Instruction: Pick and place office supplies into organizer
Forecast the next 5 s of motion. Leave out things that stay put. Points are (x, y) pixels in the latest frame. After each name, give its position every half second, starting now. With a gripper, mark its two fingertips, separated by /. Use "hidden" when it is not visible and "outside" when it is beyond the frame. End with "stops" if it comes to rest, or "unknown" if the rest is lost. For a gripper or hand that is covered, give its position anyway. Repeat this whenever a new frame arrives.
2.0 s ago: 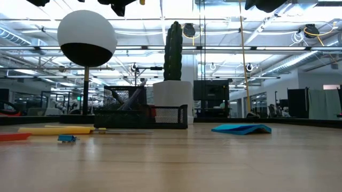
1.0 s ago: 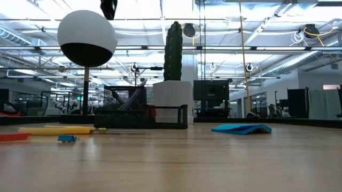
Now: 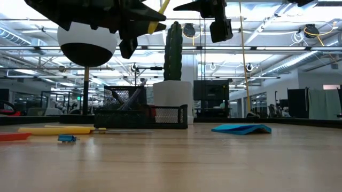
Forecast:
yellow utility knife: (159, 14) (161, 9) (166, 7) (167, 4) (165, 3) (166, 4) (165, 4) (171, 4) (172, 3) (164, 6) (156, 9)
robot's left gripper: (165, 24)/(165, 19) (169, 26)/(168, 21) (183, 21)/(183, 15) (177, 11)/(177, 5) (176, 4)/outside (177, 7)/(176, 0) (177, 6)/outside (184, 9)/(183, 2) (186, 4)/outside outside (148, 11)/outside
robot's right gripper: (177, 9)/outside (174, 7)/outside outside outside outside (176, 2)/outside outside outside outside outside outside

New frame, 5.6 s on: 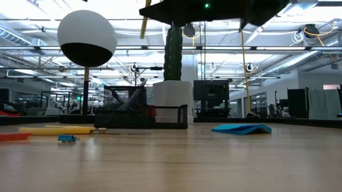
yellow utility knife: (146, 12) (152, 29) (143, 46) (135, 63) (130, 84) (127, 97) stops
robot's left gripper: outside (114, 2)/outside (114, 8)/outside (112, 5)/outside (112, 4)/outside (112, 2)/outside outside outside outside outside outside
robot's right gripper: (144, 11)/(144, 11) (147, 35)/(147, 35) (143, 54)/(144, 54) (134, 67)/(134, 68) (134, 71)/(135, 72) (134, 66)/(136, 68) (132, 36)/(133, 38) (146, 12)/(147, 15) (189, 14)/(191, 15) (221, 15)/(224, 14) (216, 7)/(219, 7)

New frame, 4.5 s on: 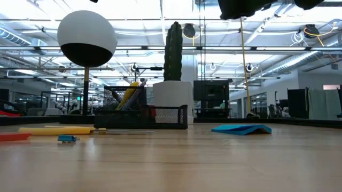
yellow-handled scissors: (75, 130) (75, 130) (75, 130) (75, 130) (75, 130) (75, 130) (75, 130) (75, 130) (77, 130) (80, 122) (87, 101)
robot's left gripper: outside outside (110, 5)/outside (98, 27)/(83, 14) (71, 70)/(55, 57) (32, 111)/(12, 108) (32, 112)/(7, 112) (37, 127)/(10, 131) (39, 136)/(14, 140) (36, 137)/(34, 138) (39, 135)/(38, 135)
robot's right gripper: (221, 15)/(224, 14) (216, 7)/(219, 7) stops

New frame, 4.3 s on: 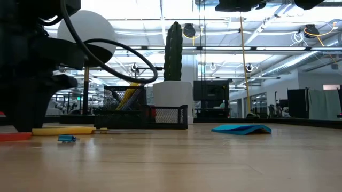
yellow-handled scissors: (77, 130) (84, 109) (91, 89) (102, 60) (124, 11) (122, 5) (125, 2) (134, 3) (148, 6) (158, 14) (162, 29)
robot's left gripper: (37, 137)/(30, 139) (37, 137)/(36, 137) (47, 121)/(46, 121) (79, 70)/(78, 70) (112, 14)/(112, 13) outside outside outside outside (157, 5)/(157, 4) (163, 32)/(163, 31)
robot's right gripper: (216, 7)/(219, 7) (216, 7)/(219, 7) (216, 7)/(219, 7) (216, 8)/(219, 7) (216, 7)/(219, 8) outside outside outside outside (182, 10)/outside (180, 27)/(179, 4)

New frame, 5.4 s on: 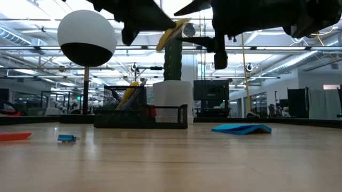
yellow-handled scissors: (173, 34) (176, 33) (178, 31) (178, 28) (178, 25) (165, 28) (142, 33) (138, 41) (135, 56) (131, 74) (126, 85)
robot's left gripper: (174, 27)/(174, 26) (184, 29)/(185, 28) (185, 23)/(185, 21) (158, 17)/(159, 11) outside (115, 5)/(117, 2) (116, 2)/outside stops
robot's right gripper: (179, 38)/(177, 17) (178, 38)/(177, 22) (176, 34)/(176, 32) (178, 30)/(178, 27) (169, 11)/(170, 10) (167, 6)/(167, 7) (136, 21)/(136, 22) (132, 28)/(133, 28) (132, 42)/(133, 42) (127, 60)/(127, 60) (126, 63)/(127, 65)

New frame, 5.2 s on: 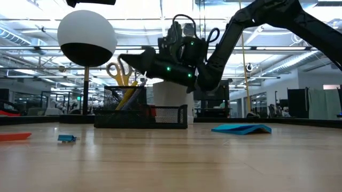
blue sticky note pad: (242, 129) (242, 129) (242, 129) (242, 129) (242, 129) (242, 129) (240, 129) (237, 129) (234, 129) (232, 129) (228, 129)
robot's left gripper: (116, 1)/outside (114, 1)/outside outside stops
robot's right gripper: (126, 56)/(127, 58) (127, 29)/(128, 31) outside/(161, 1) (181, 4)/(180, 6) (220, 46)/(216, 43) (259, 90)/(252, 84) (273, 129)/(264, 121) (264, 127)/(257, 120) (262, 119)/(255, 112) (256, 122)/(250, 115) (249, 127)/(244, 121)

